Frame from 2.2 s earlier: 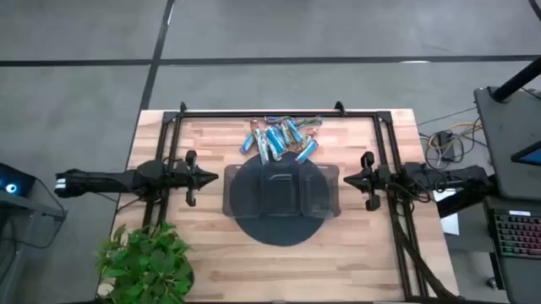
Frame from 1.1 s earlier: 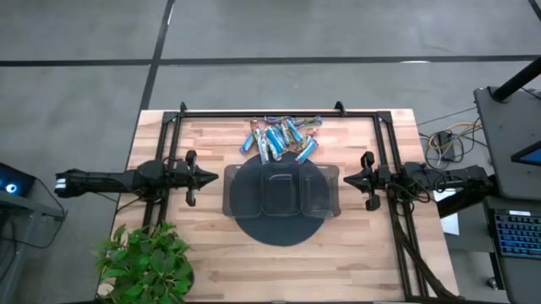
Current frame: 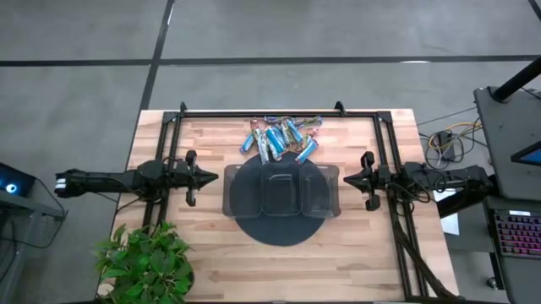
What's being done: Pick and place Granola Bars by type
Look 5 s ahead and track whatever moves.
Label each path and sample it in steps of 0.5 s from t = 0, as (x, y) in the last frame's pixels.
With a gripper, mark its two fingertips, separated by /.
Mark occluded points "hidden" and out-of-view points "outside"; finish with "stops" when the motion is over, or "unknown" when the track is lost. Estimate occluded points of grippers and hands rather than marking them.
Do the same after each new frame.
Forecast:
robot's left gripper: (221, 179)/(221, 179) (221, 179)/(221, 179) (221, 179)/(221, 179) (220, 178)/(220, 178) (220, 176)/(220, 176) (216, 168)/(216, 168) (195, 148)/(195, 148) (181, 124)/(181, 124) (176, 104)/(176, 104) (187, 106)/(187, 106) (197, 112)/(197, 112)
robot's right gripper: (344, 179)/(344, 179) (344, 179)/(344, 179) (344, 179)/(344, 179) (344, 179)/(344, 179) (344, 176)/(344, 176) (350, 170)/(350, 170) (385, 147)/(385, 147) (411, 117)/(411, 117) (403, 102)/(403, 102) (380, 102)/(380, 102) (358, 117)/(358, 117)

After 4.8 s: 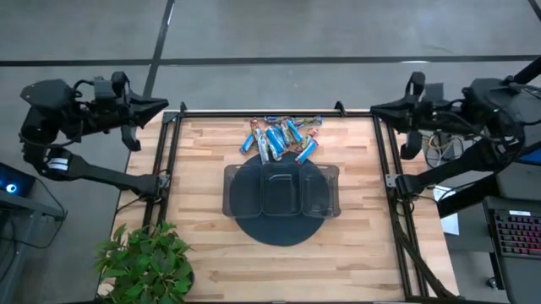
robot's left gripper: (191, 107)/(191, 107) (209, 119)/(209, 119) (218, 125)/(218, 125) (219, 115)/(219, 115) (217, 99)/(217, 99) (220, 100)/(220, 100) stops
robot's right gripper: (367, 111)/(367, 111) (346, 126)/(346, 126) (330, 134)/(330, 134) (325, 128)/(325, 128) (329, 107)/(329, 107) (326, 101)/(326, 101) (319, 106)/(323, 97) (320, 124)/(321, 111) (334, 112)/(334, 99) (333, 110)/(338, 102) (329, 117)/(338, 117)

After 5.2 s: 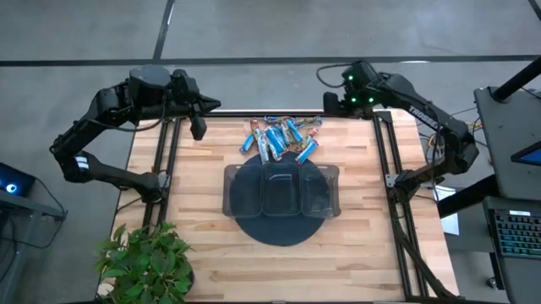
robot's right gripper: (325, 113)/(335, 116) (327, 121)/(337, 124) (319, 130)/(329, 135) (304, 129)/(314, 133) (307, 137)/(317, 140) (309, 141)/(320, 145) (309, 143)/(319, 147) (308, 145)/(318, 150) (309, 146)/(315, 149) (310, 146)/(312, 148) (310, 144)/(312, 145)

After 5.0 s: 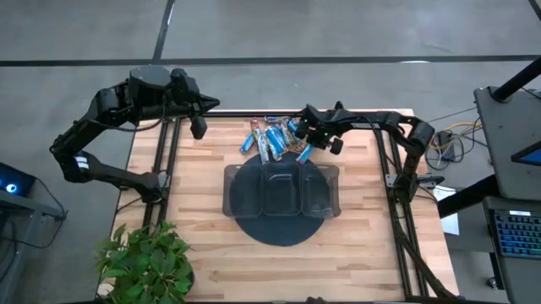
blue granola bar with red-marked back: (306, 151) (305, 143) (290, 136) (266, 152) (242, 180) (245, 187) stops
robot's right gripper: (310, 144)/(312, 145) (310, 133)/(312, 134) (290, 120)/(291, 120) (265, 133)/(265, 134) (240, 167)/(241, 167) (242, 172)/(243, 171) (241, 173)/(244, 173) (239, 173)/(246, 172) (244, 152)/(249, 148) (279, 143)/(283, 137) (298, 131)/(298, 131)

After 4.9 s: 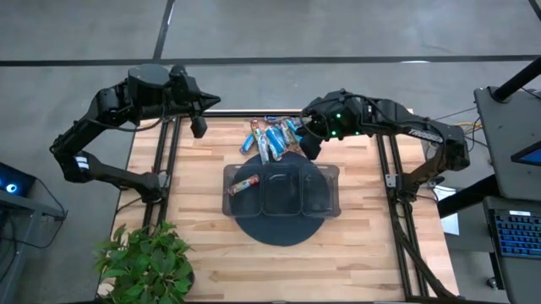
robot's left gripper: (220, 98)/(220, 98) (228, 82)/(228, 82) (254, 104)/(255, 105) (257, 97)/(261, 105) (262, 95)/(269, 106) (252, 101)/(262, 107) (248, 112)/(258, 115) (248, 120)/(258, 122) (246, 117)/(257, 117) (246, 121)/(257, 121) (249, 124)/(259, 124)
robot's right gripper: (296, 133)/(296, 132) (298, 130)/(298, 130) (301, 133)/(301, 133) (307, 130)/(307, 130) (320, 125)/(320, 125) (322, 128)/(322, 128) stops

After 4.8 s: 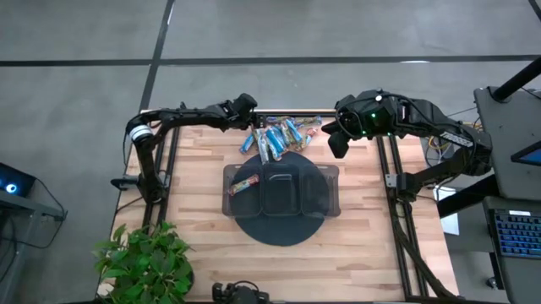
granola bar with orange-red end: (257, 133) (257, 133) (257, 133) (257, 133) (257, 133) (258, 135) (258, 137) (259, 134) (261, 131) (253, 146) (239, 173)
robot's left gripper: (248, 122)/(258, 122) (250, 124)/(260, 124) (252, 125)/(259, 124) (254, 125)/(258, 125) (257, 125)/(261, 125) (255, 128)/(264, 128) (257, 131)/(265, 131) (264, 123)/(267, 124) (268, 111)/(271, 112) (265, 127)/(268, 129) (253, 166)/(256, 168)

